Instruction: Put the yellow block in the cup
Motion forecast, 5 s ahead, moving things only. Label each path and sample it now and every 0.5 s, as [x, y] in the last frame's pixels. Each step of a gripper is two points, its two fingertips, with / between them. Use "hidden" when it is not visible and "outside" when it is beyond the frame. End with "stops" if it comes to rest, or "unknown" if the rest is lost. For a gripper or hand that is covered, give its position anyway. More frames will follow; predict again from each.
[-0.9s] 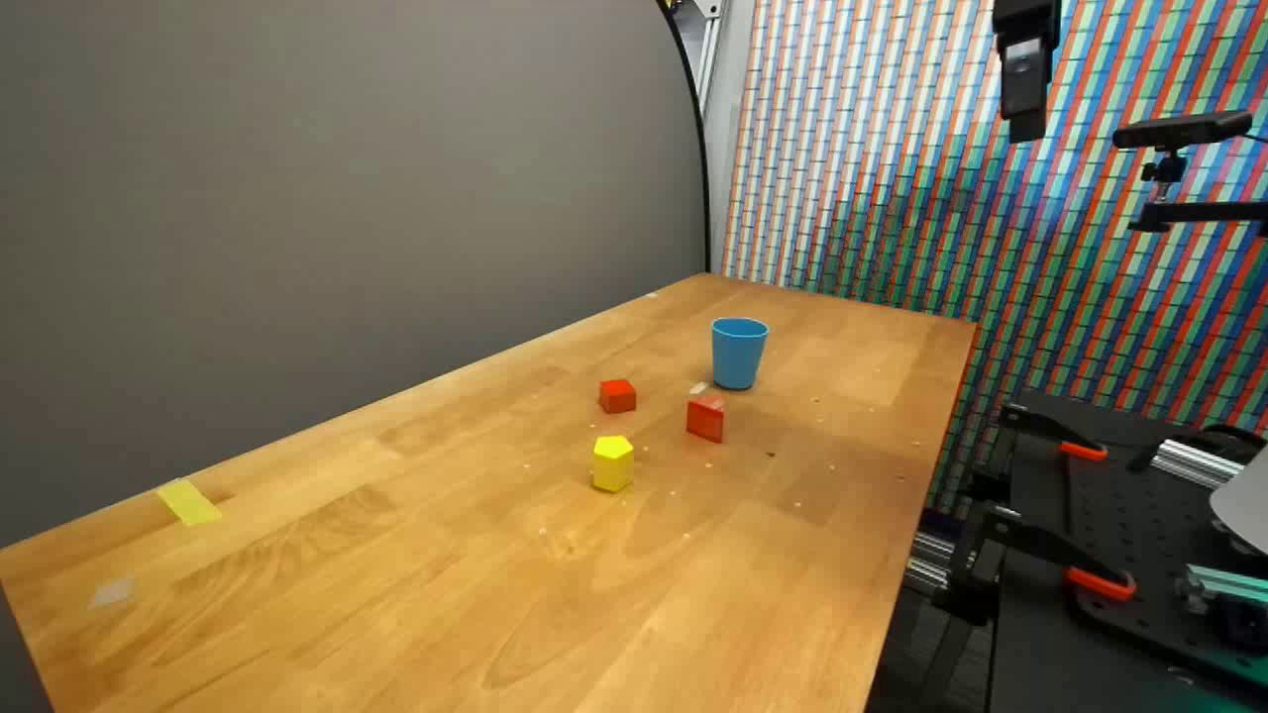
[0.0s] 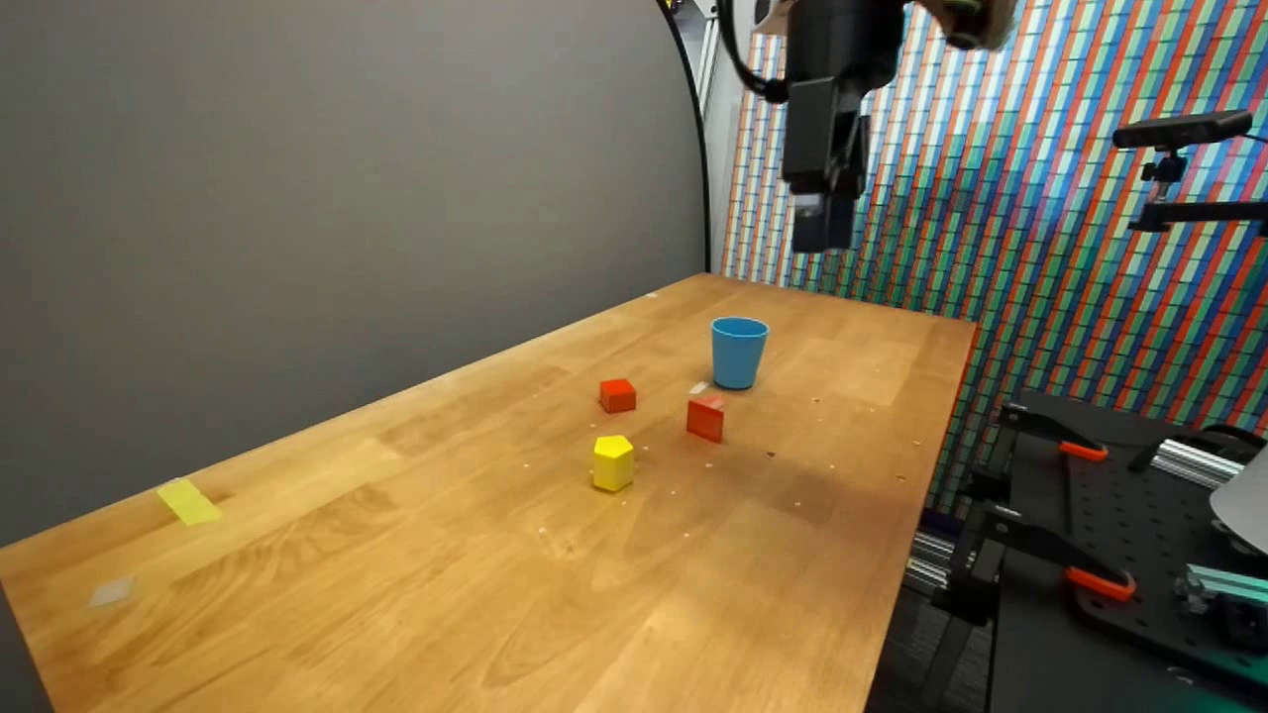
yellow block: [612, 463] [612, 463] [612, 463] [613, 461] [627, 425] [642, 390] [674, 357] [706, 323] [733, 306] [741, 321] hidden
gripper: [835, 248]/[810, 253] [696, 361]/[665, 406] [636, 423]/[603, 482] [611, 445]/[590, 479] [644, 438]/[619, 465] [656, 371]/[624, 391] [711, 264]/[676, 269] [735, 279]/[701, 275] [752, 308]/[720, 303] [769, 318]/[721, 309] [780, 297]/[706, 292]

